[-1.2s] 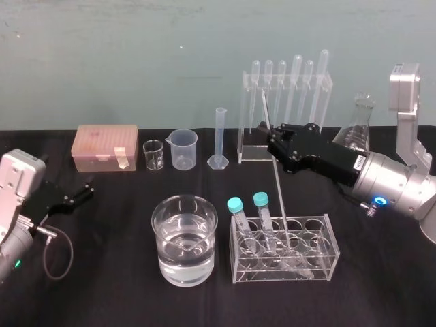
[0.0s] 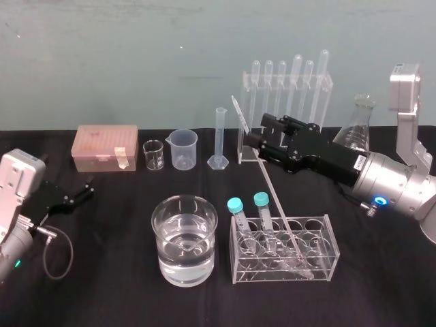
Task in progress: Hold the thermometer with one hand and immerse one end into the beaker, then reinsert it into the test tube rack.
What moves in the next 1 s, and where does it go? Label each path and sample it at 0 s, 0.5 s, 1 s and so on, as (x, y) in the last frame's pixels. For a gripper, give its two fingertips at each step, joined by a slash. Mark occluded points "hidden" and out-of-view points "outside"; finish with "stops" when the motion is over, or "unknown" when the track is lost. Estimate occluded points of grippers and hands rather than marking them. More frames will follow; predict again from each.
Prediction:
robot's right gripper: (242, 134)/(255, 119) (239, 140)/(260, 115) (292, 90)/(327, 77)

